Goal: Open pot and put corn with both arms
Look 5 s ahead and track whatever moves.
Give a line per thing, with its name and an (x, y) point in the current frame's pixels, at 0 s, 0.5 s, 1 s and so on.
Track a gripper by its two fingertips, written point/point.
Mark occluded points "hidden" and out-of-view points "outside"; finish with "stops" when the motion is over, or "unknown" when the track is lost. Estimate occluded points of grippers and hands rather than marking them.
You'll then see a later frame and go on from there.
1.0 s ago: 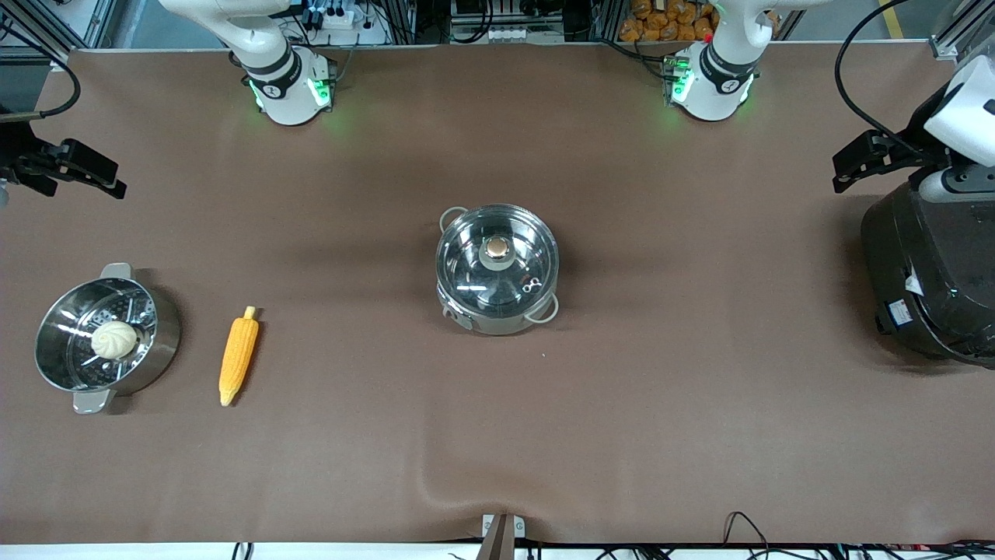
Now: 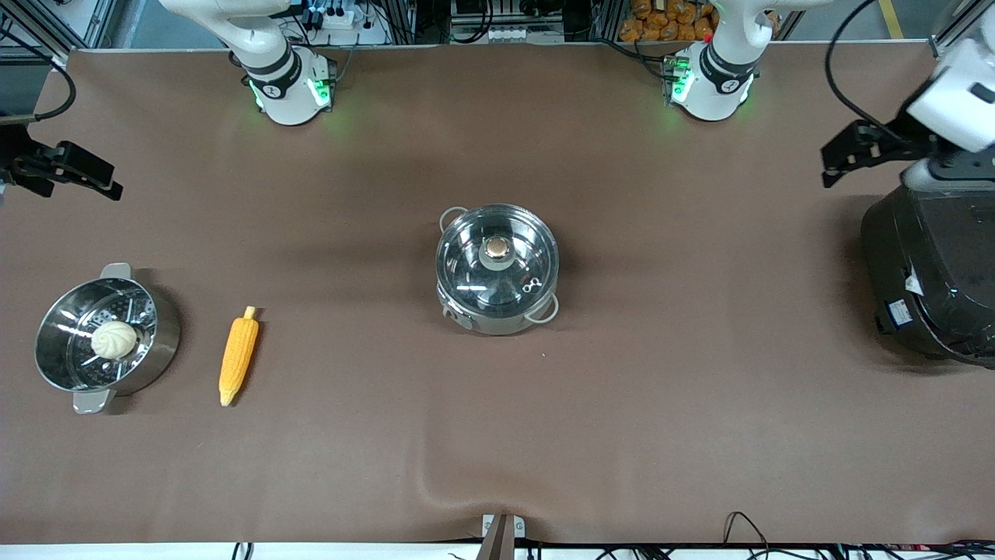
glass pot lid with knob: (497, 258) (497, 258) (497, 258) (497, 258) (497, 258) (497, 258) (497, 258) (497, 258) (496, 258) (501, 261) (603, 243)
robot's left gripper: (828, 183)/(900, 183) (740, 169)/(810, 174) (580, 170)/(640, 171) (488, 201)/(540, 195) (470, 233)/(518, 227) (473, 261)/(516, 255) (472, 261)/(509, 256) (474, 258)/(507, 254) (480, 254)/(505, 250) (482, 254)/(507, 250) (575, 222)/(607, 223)
robot's right gripper: (56, 192)/(119, 195) (49, 199)/(110, 204) (89, 243)/(143, 249) (127, 287)/(177, 292) (160, 318)/(207, 321) (196, 342)/(239, 343) (204, 351)/(245, 351) (207, 350)/(248, 350) (212, 350)/(252, 349) (224, 355)/(255, 354) (222, 366)/(241, 363)

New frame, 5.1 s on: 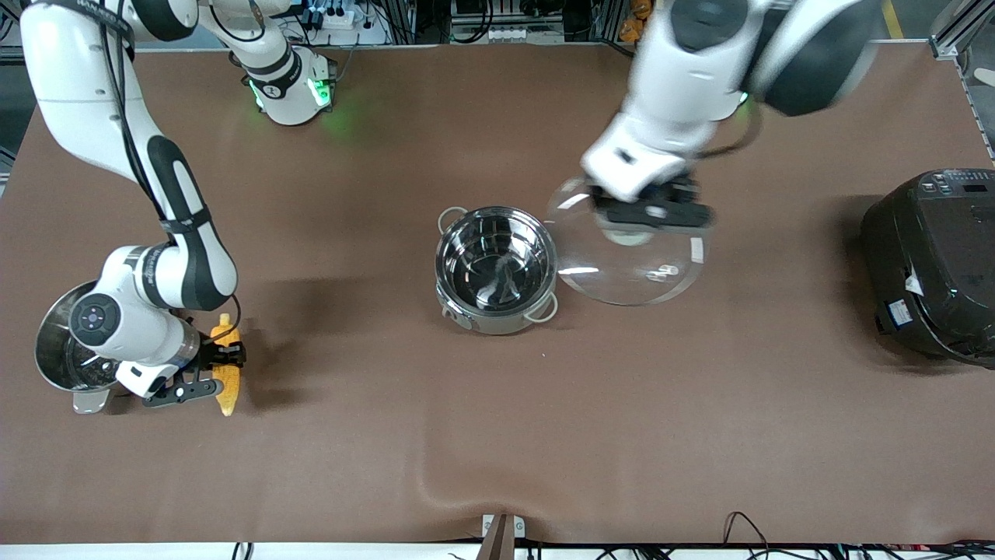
yellow corn cob: (227, 364) (284, 357) (399, 308) (471, 271) (482, 271) (493, 271) stops
glass pot lid with knob: (625, 240) (716, 274) (726, 296) stops
robot's left gripper: (611, 223)/(643, 225) (712, 272)/(738, 271) (725, 291)/(747, 292) (731, 305)/(762, 305) (789, 300)/(840, 298) (826, 266)/(889, 264) (817, 241)/(887, 242) (815, 233)/(887, 234) (826, 218)/(900, 217) (827, 212)/(894, 210) (830, 210)/(897, 208)
robot's right gripper: (219, 367)/(238, 363) (274, 365)/(290, 355) (375, 295)/(390, 283) (461, 256)/(474, 244) (489, 266)/(498, 253) (493, 272)/(505, 256) (459, 271)/(491, 240) (345, 296)/(393, 271) (197, 316)/(252, 303) (109, 261)/(174, 250) (93, 221)/(160, 217)

